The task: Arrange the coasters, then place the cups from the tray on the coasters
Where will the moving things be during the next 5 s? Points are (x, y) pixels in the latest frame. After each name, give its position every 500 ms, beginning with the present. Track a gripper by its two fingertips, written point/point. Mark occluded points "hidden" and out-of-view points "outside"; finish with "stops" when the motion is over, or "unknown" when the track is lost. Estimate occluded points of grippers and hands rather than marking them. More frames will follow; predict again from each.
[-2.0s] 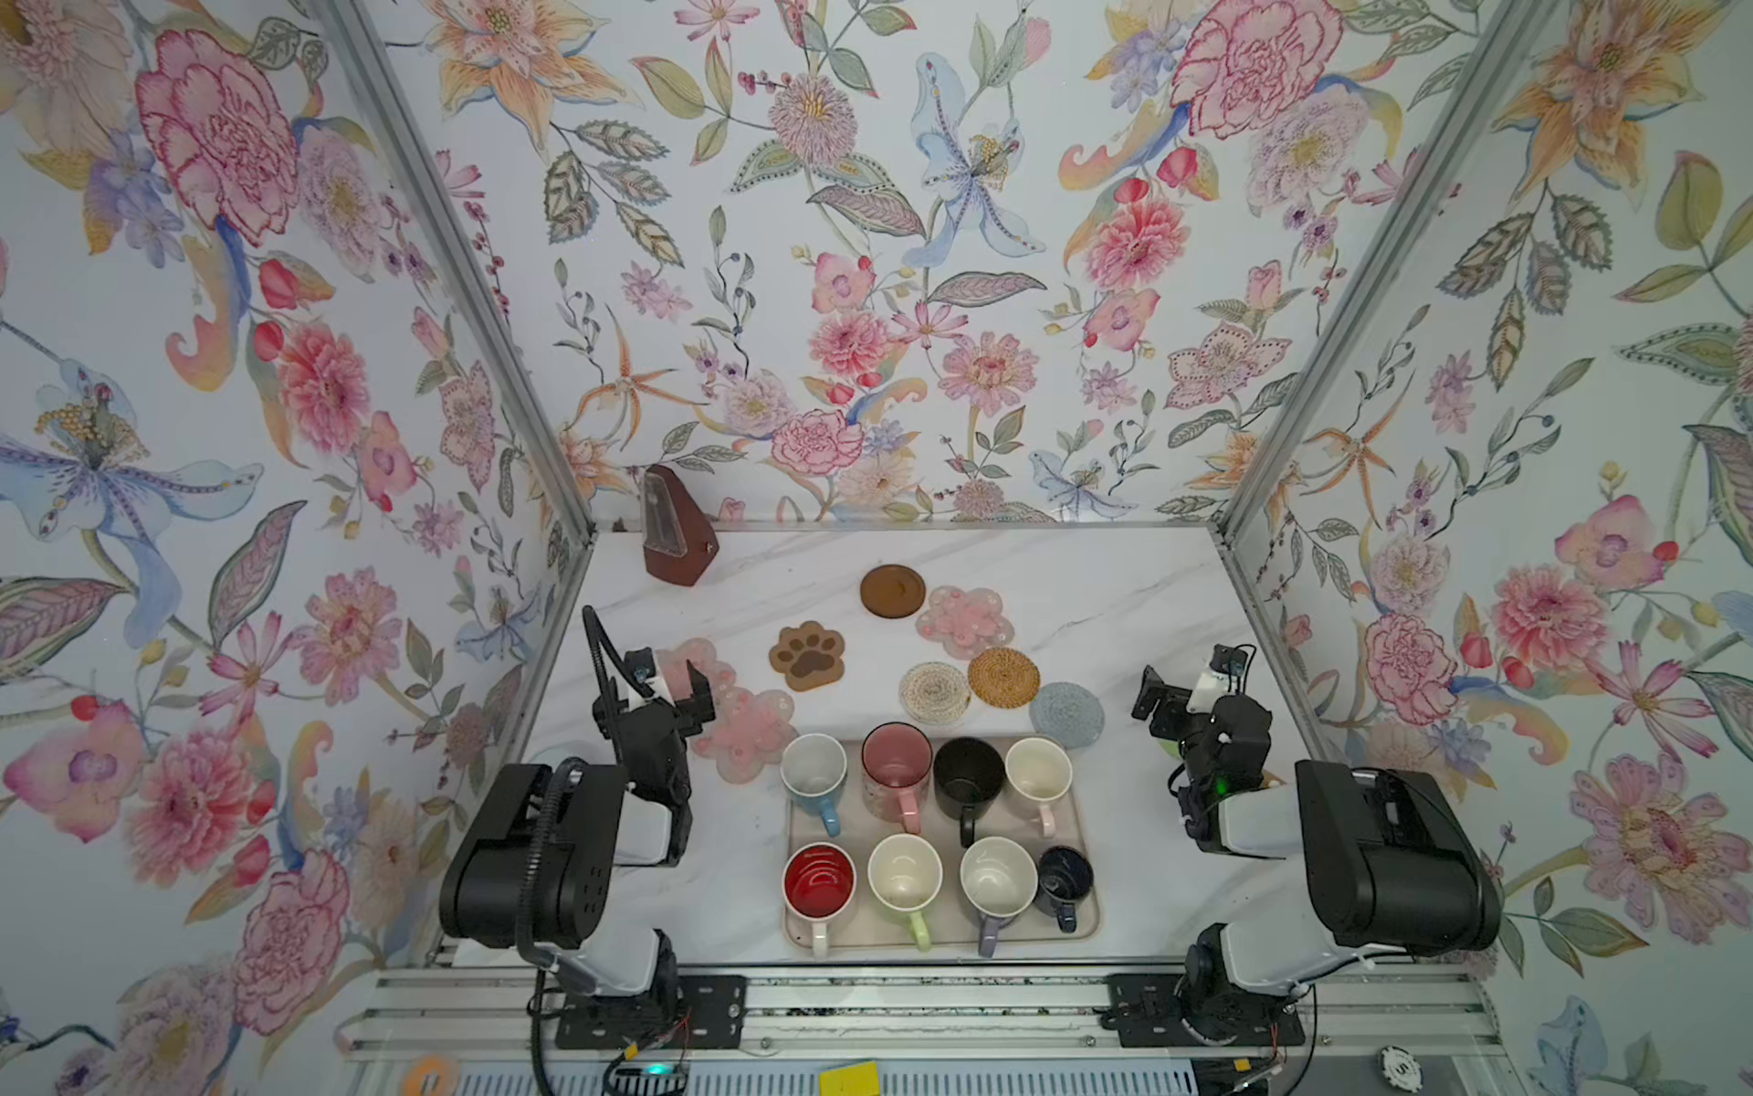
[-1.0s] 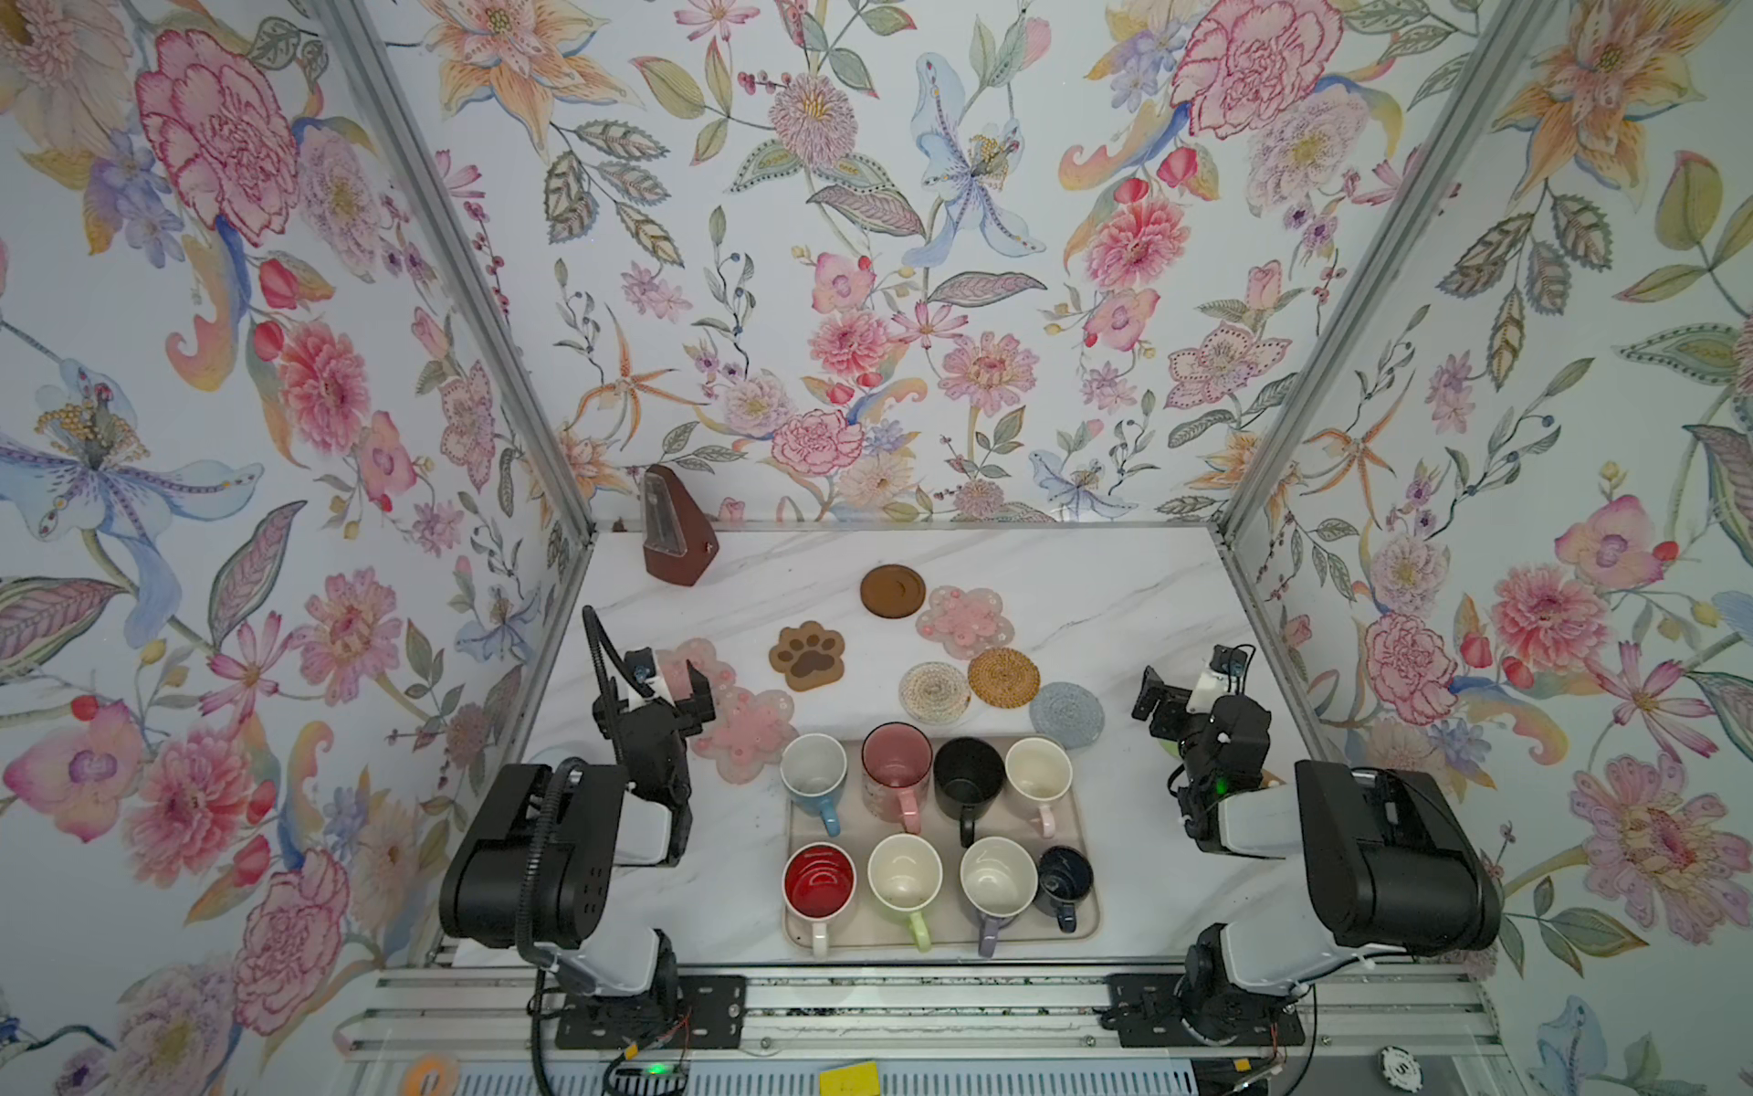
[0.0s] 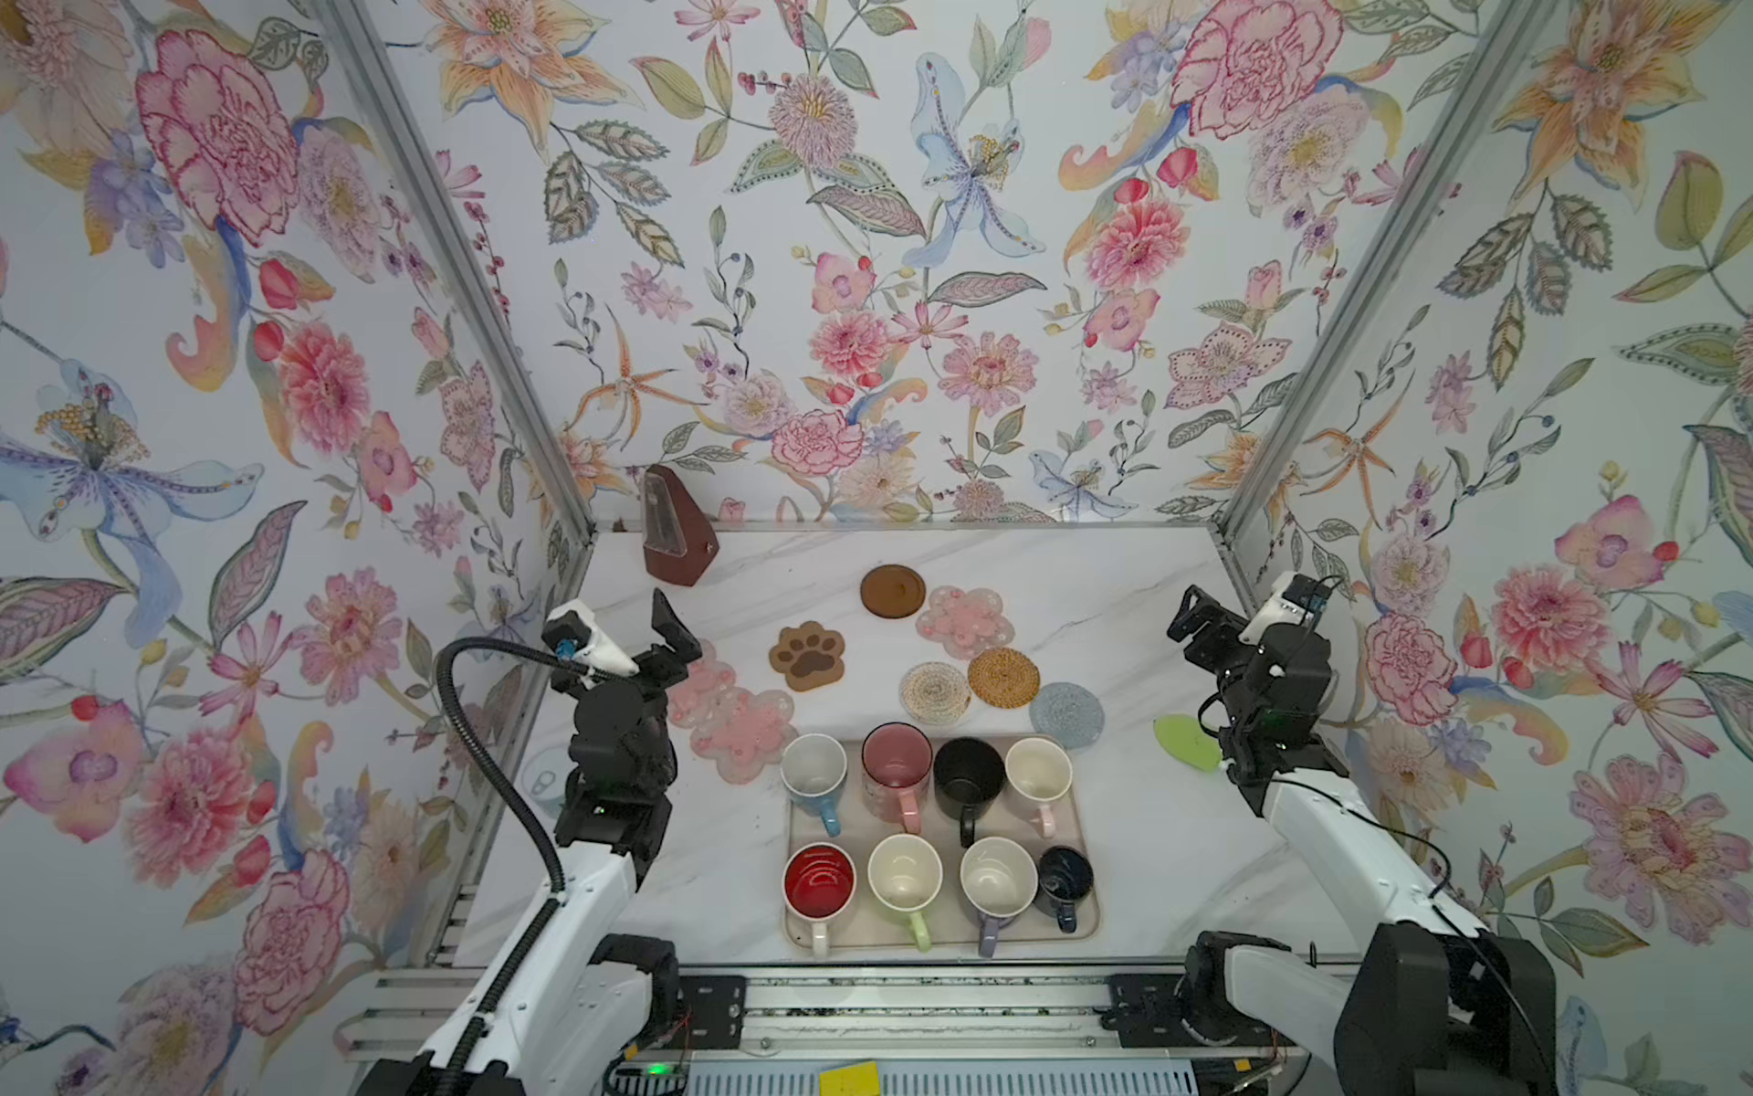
grey-blue round coaster: (1068, 715) (1068, 715) (1074, 707) (1087, 686) (1101, 665) (1102, 645) (1083, 628) (1065, 610) stops
left gripper: (578, 606)/(657, 589) (590, 643)/(672, 634) (592, 656)/(673, 651) stops
right gripper: (1189, 586)/(1260, 603) (1090, 660)/(1120, 644) (1053, 678)/(1067, 648) (1063, 661)/(1079, 629) (1073, 643)/(1091, 611) (1068, 626)/(1087, 594) (1040, 610)/(1057, 578) (1013, 593)/(1027, 563) (992, 596)/(1003, 564) (971, 627)/(978, 592) (954, 644)/(952, 608)

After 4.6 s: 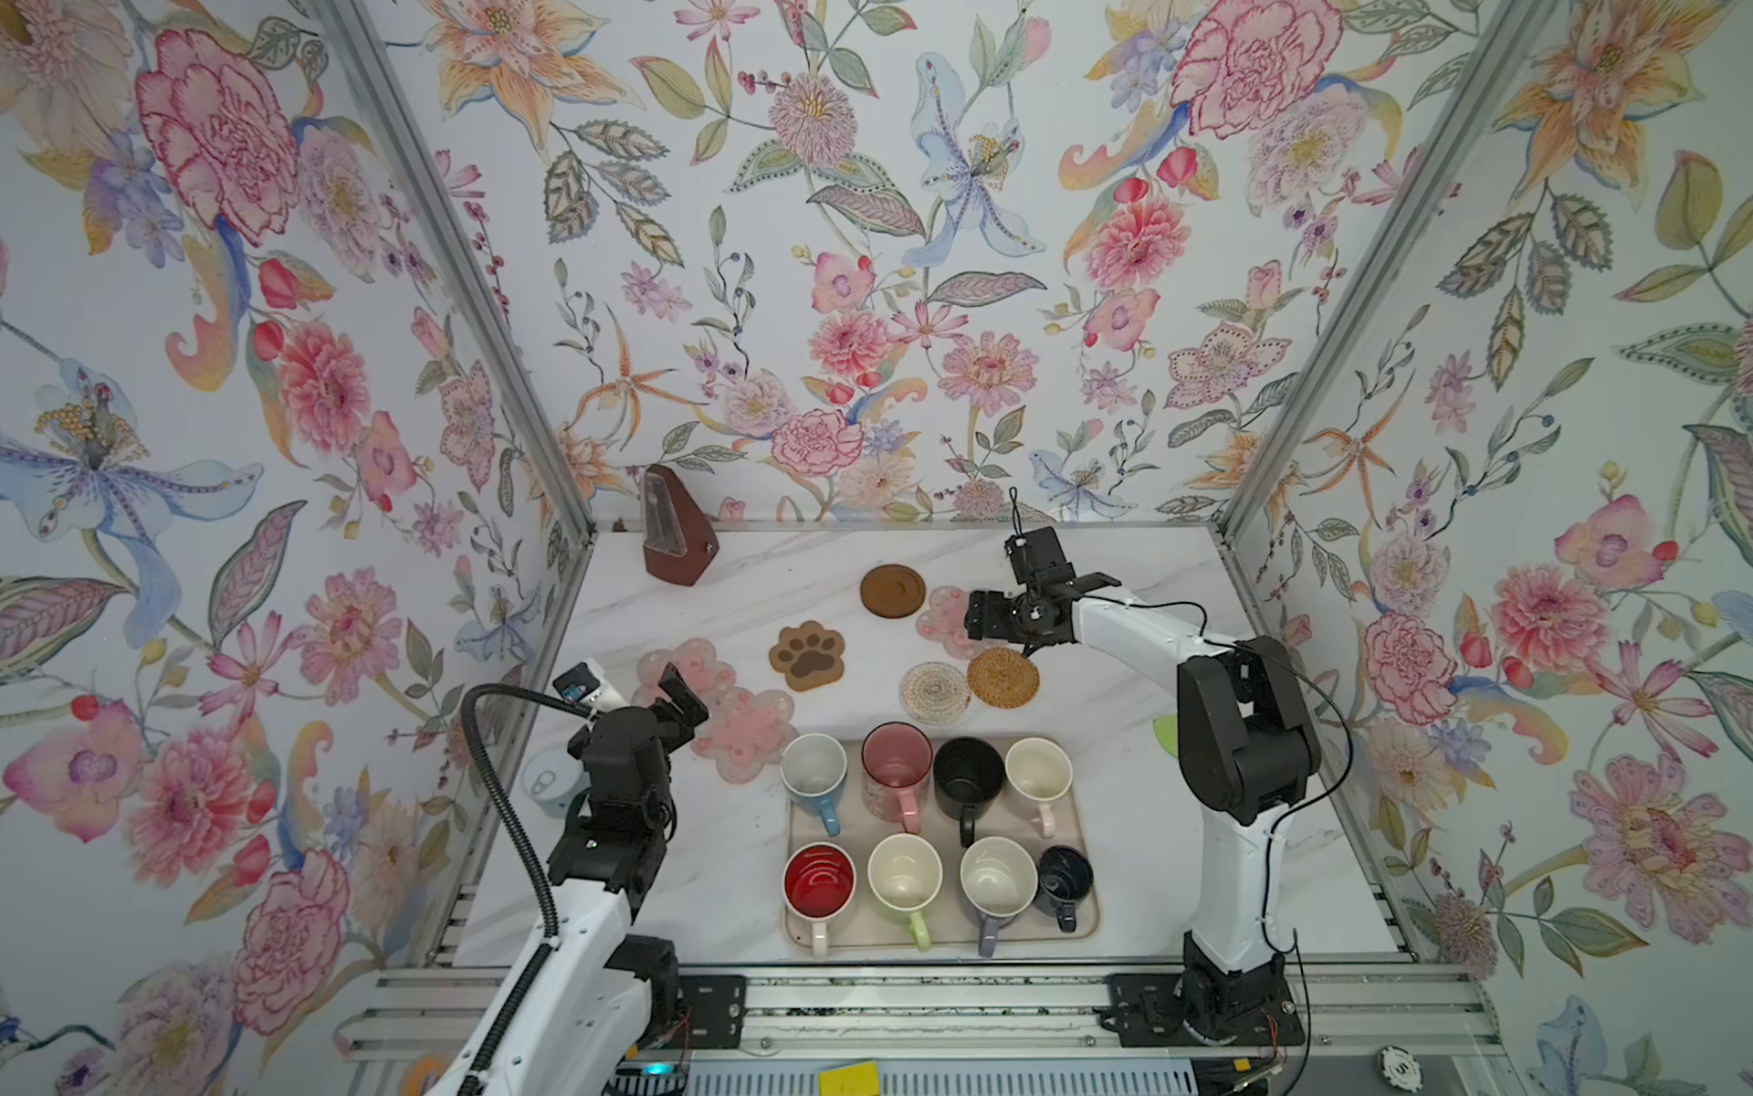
left gripper: (589, 669)/(668, 663) (587, 667)/(668, 662) (586, 666)/(667, 660) (585, 667)/(666, 662) (586, 669)/(667, 664) (612, 669)/(681, 667) (706, 649)/(743, 653) (776, 651)/(805, 655) (814, 682)/(841, 682) stops
right gripper: (967, 633)/(972, 597) (950, 647)/(946, 611) (936, 659)/(925, 623) (935, 652)/(924, 618) (938, 637)/(927, 603) (947, 610)/(942, 574) (992, 584)/(1001, 547) (1052, 616)/(1065, 578) (1071, 633)/(1087, 597) stops

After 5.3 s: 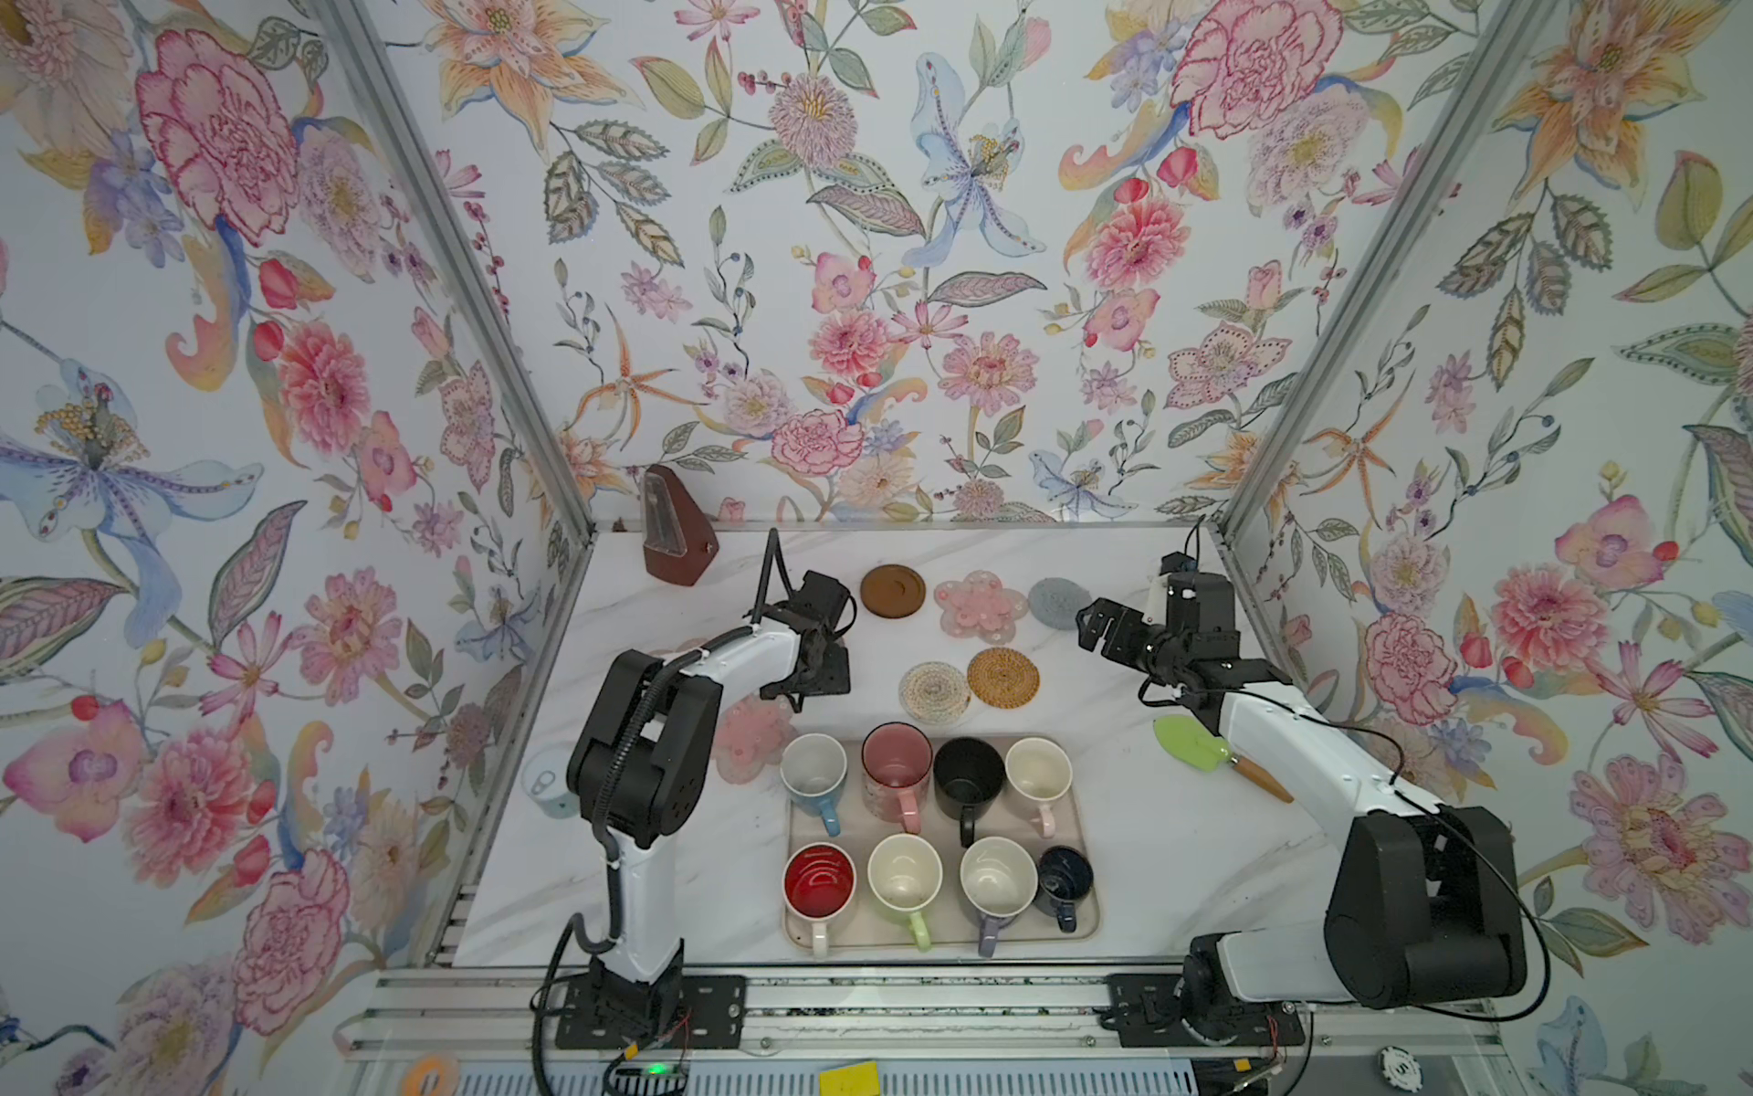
paw-shaped coaster: (808, 655) (808, 655) (812, 649) (814, 643) (814, 640) (814, 638) (815, 630) (821, 613) (827, 602) stops
left gripper: (819, 688)/(846, 685) (821, 690)/(849, 687) (826, 680)/(853, 678) (827, 671)/(855, 668) (827, 666)/(855, 663) (827, 662)/(855, 659) (828, 651)/(855, 649) (829, 633)/(857, 630) (828, 617)/(856, 614) (817, 593)/(846, 590) (774, 642)/(806, 639)
right gripper: (1079, 638)/(1096, 603) (1084, 641)/(1100, 603) (1087, 641)/(1103, 603) (1087, 641)/(1104, 603) (1087, 641)/(1104, 603) (1087, 641)/(1103, 603) (1085, 641)/(1101, 603) (1085, 641)/(1101, 603) (1081, 641)/(1097, 603) (1060, 639)/(1074, 603) (1015, 630)/(1031, 597)

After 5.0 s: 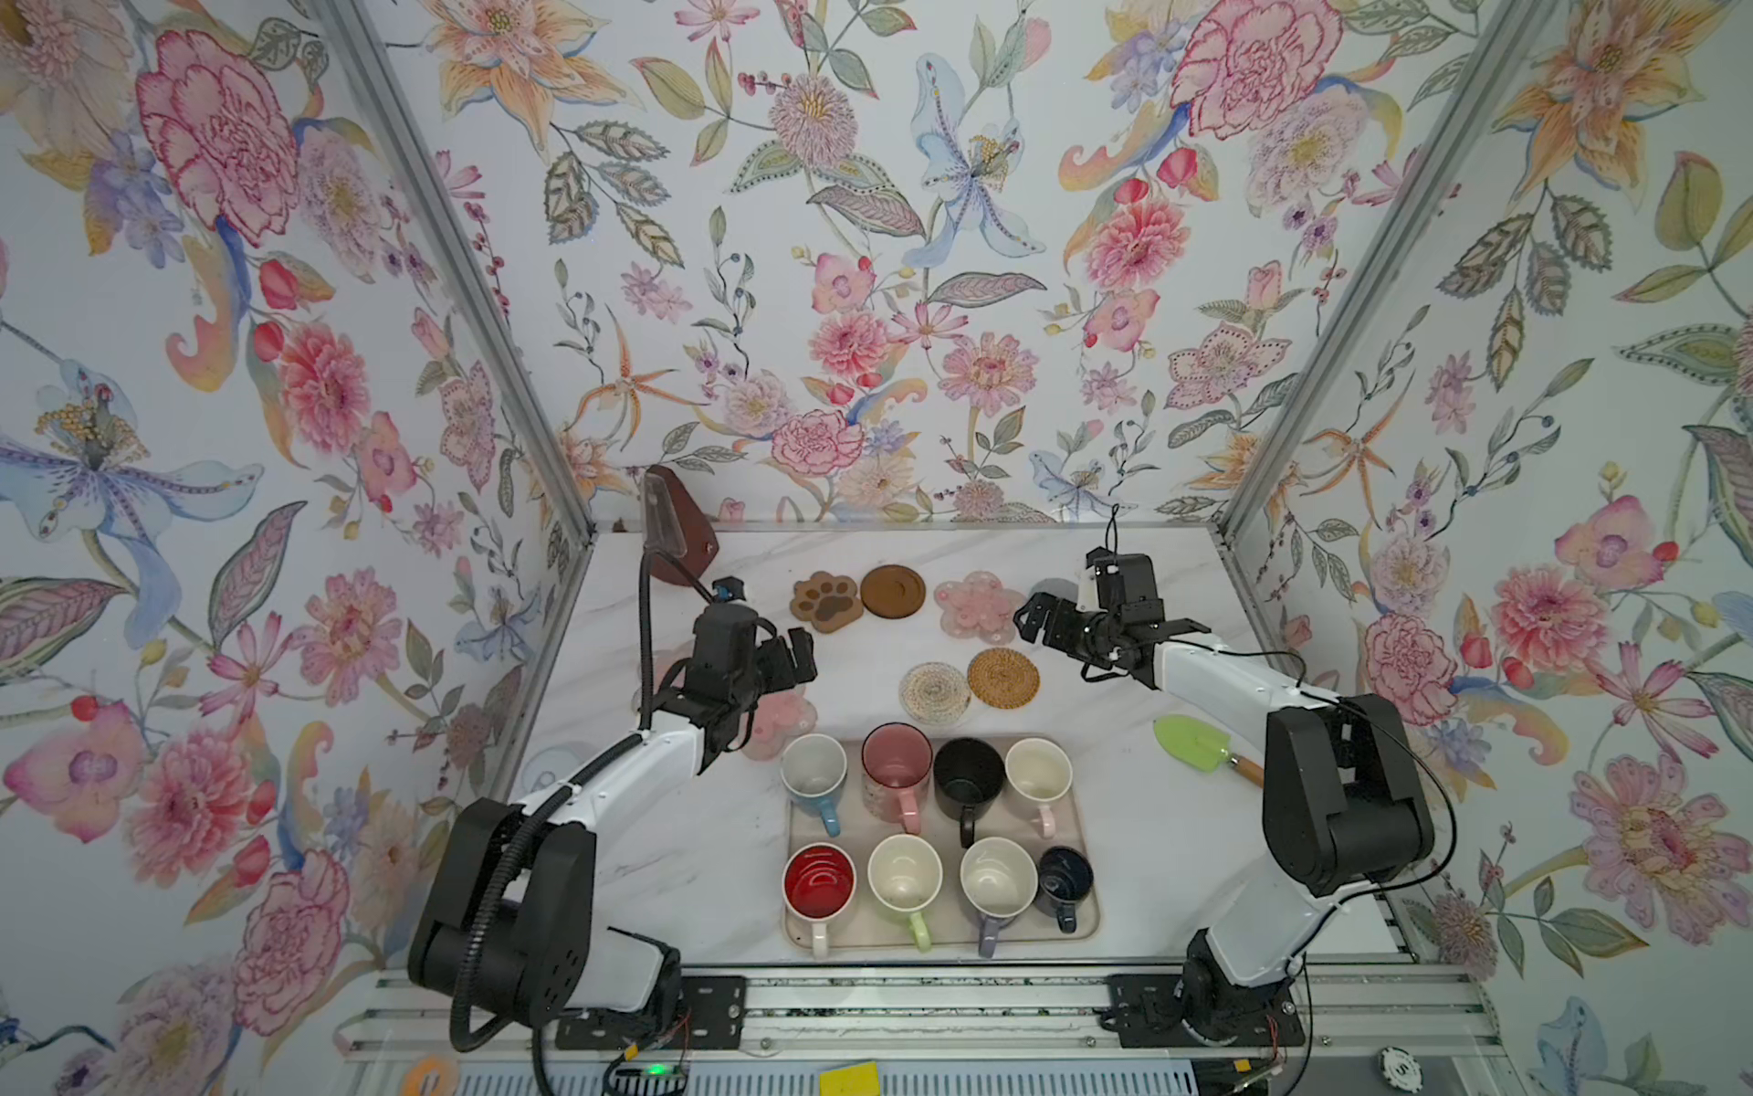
left gripper: (778, 641)/(808, 638) (724, 647)/(776, 642) (690, 648)/(755, 643) (681, 647)/(750, 640) stops
right gripper: (1016, 630)/(1033, 597) (997, 627)/(1011, 594) (982, 624)/(997, 592) (974, 619)/(991, 589) (972, 614)/(987, 581) (981, 614)/(991, 579) (992, 613)/(998, 578) (1018, 611)/(1024, 575) (1004, 608)/(1009, 575) (986, 609)/(992, 573) (1019, 626)/(1025, 590)

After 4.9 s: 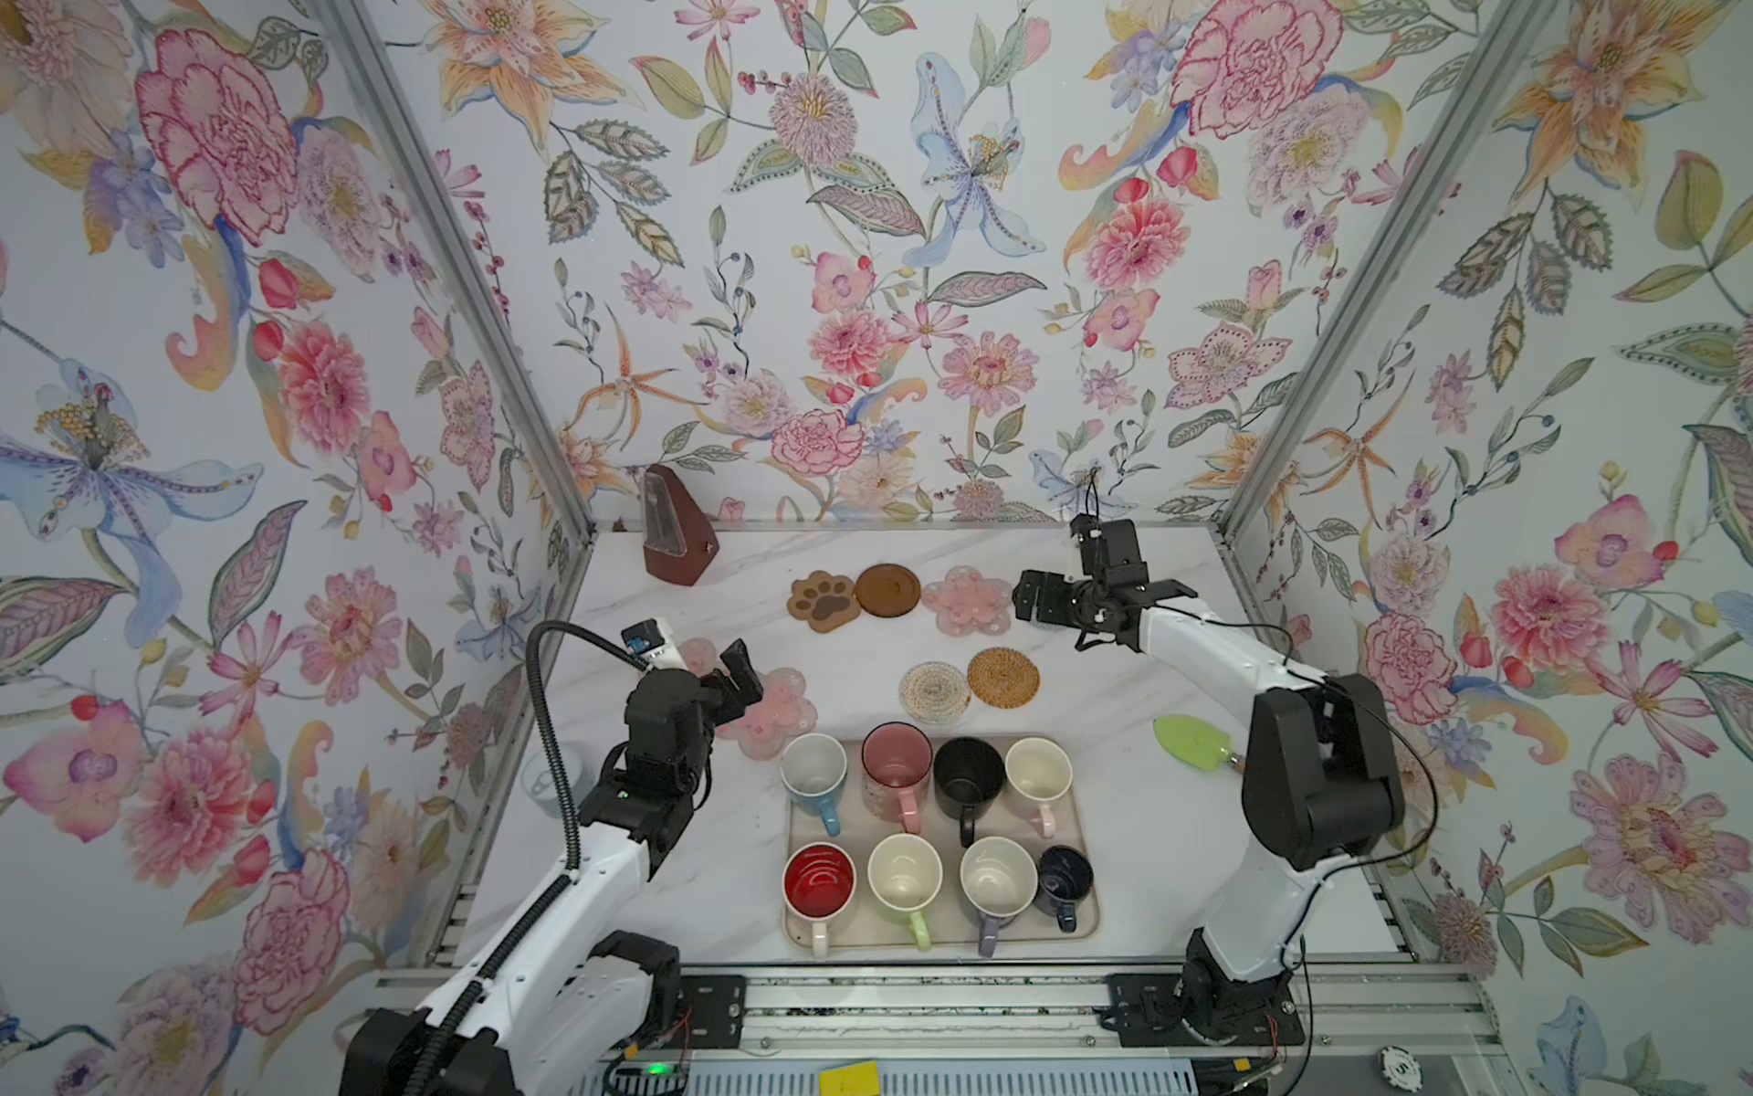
tan woven round coaster: (1003, 677) (1003, 677) (1003, 677) (1003, 677) (1023, 670) (1047, 664) (1063, 660) stops
left gripper: (668, 647)/(740, 638) (671, 644)/(740, 638) (669, 645)/(738, 638) (666, 647)/(737, 638) (663, 647)/(735, 638) (663, 647)/(734, 638) (664, 647)/(735, 638) (671, 647)/(738, 642) (684, 625)/(746, 623) stops
right gripper: (1016, 611)/(1024, 575) (1025, 668)/(1027, 630) (1011, 681)/(1006, 644) (991, 682)/(981, 647) (1012, 675)/(1003, 638) (1035, 669)/(1030, 631) (1050, 659)/(1048, 619) (1027, 637)/(1029, 596) (981, 649)/(980, 608) (949, 677)/(937, 640) (940, 692)/(924, 656)

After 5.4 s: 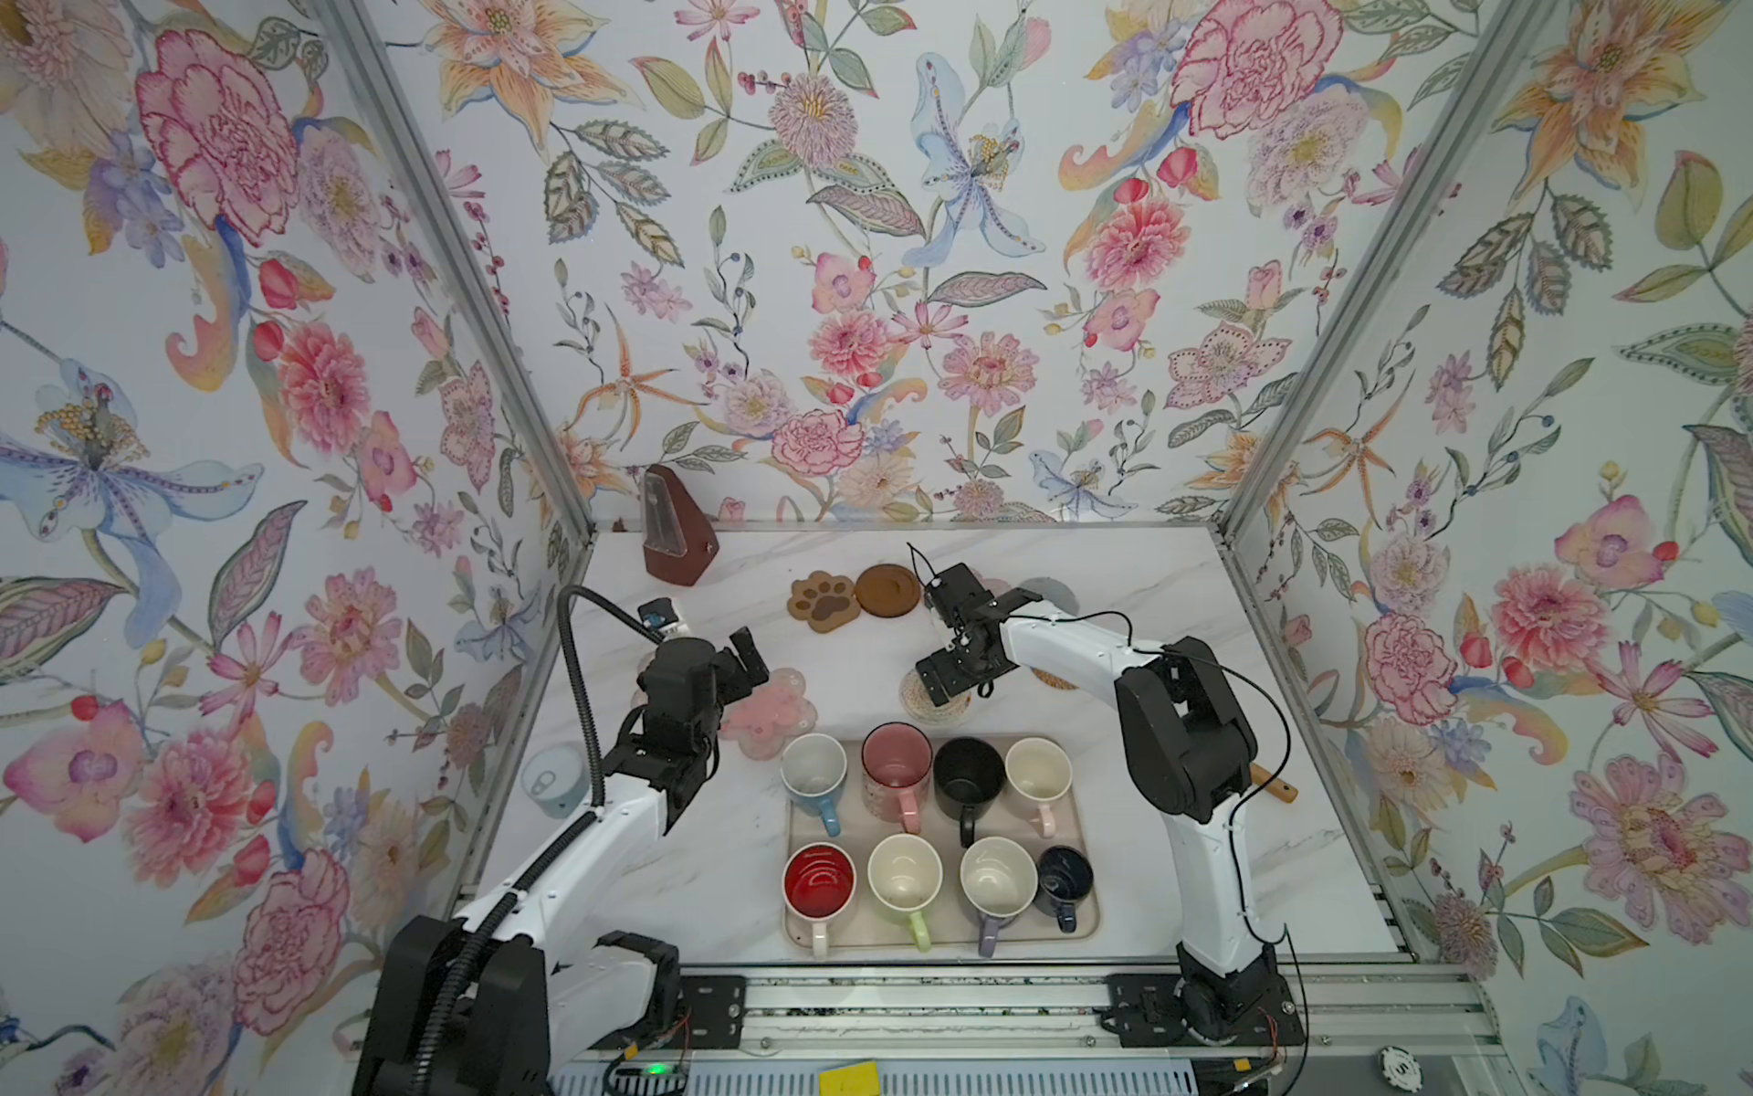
cream round coaster: (934, 690) (943, 681) (978, 660) stops
pink flower coaster: (767, 712) (767, 712) (767, 712) (767, 712) (767, 712) (767, 712) (767, 712) (767, 712) (783, 704) (812, 692) (835, 685)
left gripper: (685, 630)/(748, 627) (680, 642)/(743, 637) (671, 647)/(737, 645) (673, 659)/(737, 658) (674, 671)/(737, 671) (692, 678)/(735, 691) (733, 678)/(760, 708) (740, 671)/(767, 699) (749, 662)/(777, 686) (776, 643)/(806, 666) (797, 633)/(827, 655)
right gripper: (934, 701)/(918, 666) (943, 690)/(927, 654) (973, 670)/(963, 632) (989, 654)/(987, 615) (1005, 638)/(1011, 597) (1011, 638)/(1016, 597) (1017, 644)/(1019, 603) stops

